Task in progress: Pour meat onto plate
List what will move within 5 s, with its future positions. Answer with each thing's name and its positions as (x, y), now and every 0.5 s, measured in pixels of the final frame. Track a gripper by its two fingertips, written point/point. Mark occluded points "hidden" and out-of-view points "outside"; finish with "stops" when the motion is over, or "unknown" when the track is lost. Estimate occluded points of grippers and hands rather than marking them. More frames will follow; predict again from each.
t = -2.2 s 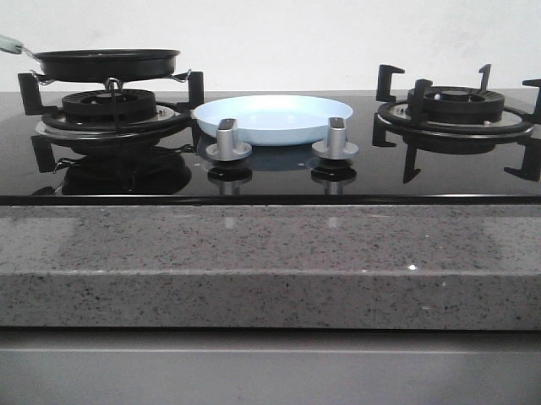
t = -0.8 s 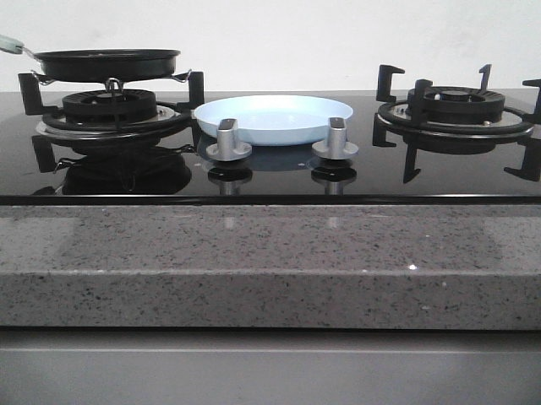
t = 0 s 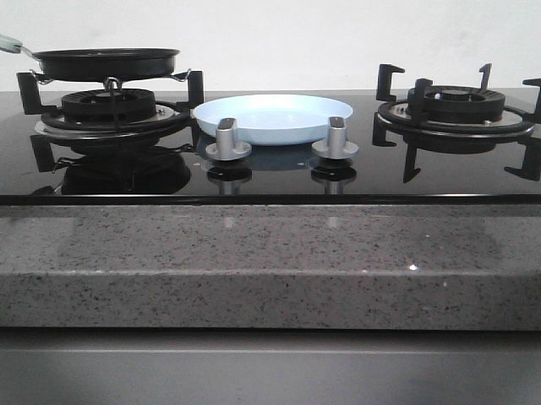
light blue plate: (273, 119) (273, 119) (273, 119) (273, 119) (273, 119) (273, 119) (273, 119) (272, 118) (272, 117) (277, 105) (285, 89)
robot's right gripper: outside outside outside outside outside (328, 58)/(370, 71) (325, 86)/(357, 96) (326, 102)/(354, 111) (338, 106)/(341, 107) (352, 81)/(354, 82) (371, 11)/(373, 11)

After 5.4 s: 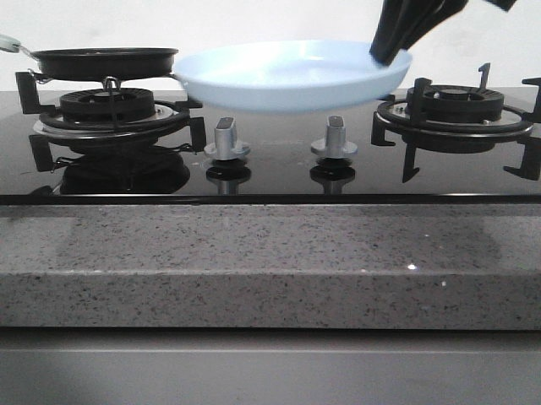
light blue plate: (292, 76) (287, 86) (282, 96) (279, 103) (281, 104) stops
robot's right gripper: (381, 56)/(383, 57) (378, 91)/(380, 91) (371, 78)/(374, 78) stops

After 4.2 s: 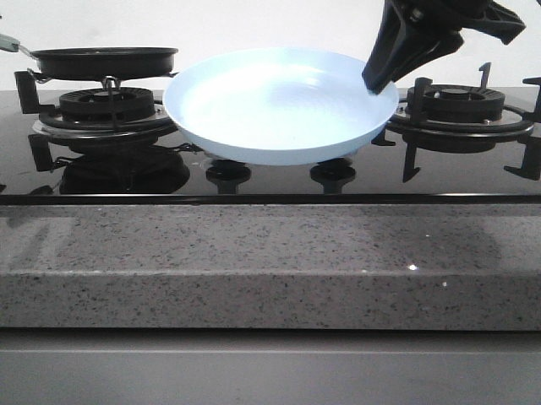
black frying pan: (103, 64) (103, 64) (104, 64) (105, 62) (98, 42) (108, 3) (216, 0) (227, 0) (240, 0) (254, 2) (259, 1)
brown meat slices: hidden hidden hidden hidden hidden hidden hidden hidden (243, 16) (255, 44) (266, 73)

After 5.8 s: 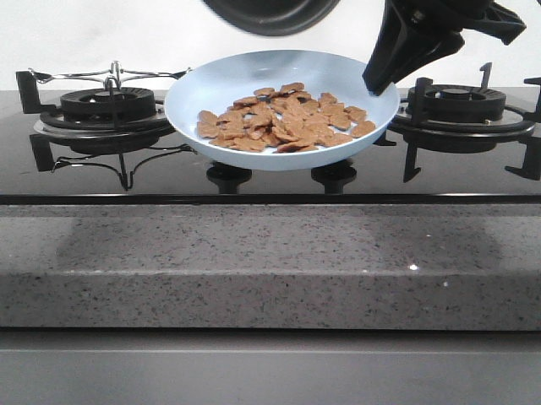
black frying pan: (266, 0) hidden hidden hidden (97, 58) (96, 62) stops

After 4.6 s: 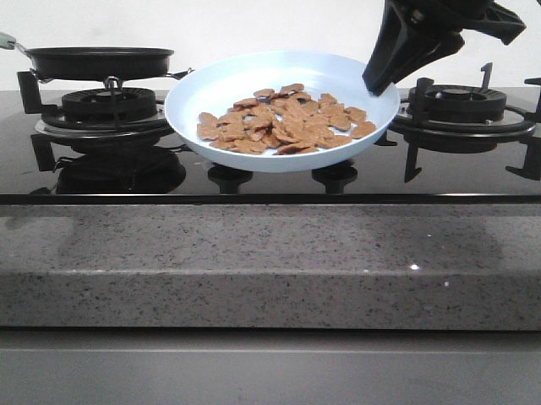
light blue plate: (282, 111) (282, 111) (282, 111) (280, 105) (277, 94) (273, 83) (275, 92) (280, 112) (279, 118) stops
brown meat slices: (285, 120) (285, 120) (285, 120) (281, 112) (276, 98) (270, 84) (272, 93) (278, 113) (280, 118) stops
robot's right gripper: (375, 81)/(377, 81) (375, 81)/(377, 81) (375, 81)/(377, 81) (375, 81)/(377, 81) (381, 59)/(383, 60) (354, 49)/(357, 50) (346, 96)/(348, 97) (348, 101)/(350, 101) (342, 98)/(356, 104) (341, 89)/(362, 97) outside

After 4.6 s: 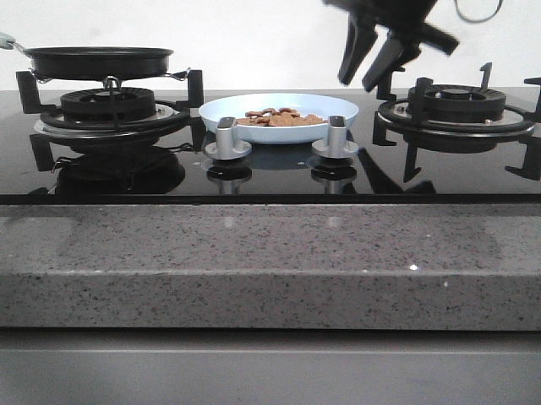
robot's right gripper: (345, 74)/(366, 82) outside outside outside outside stops

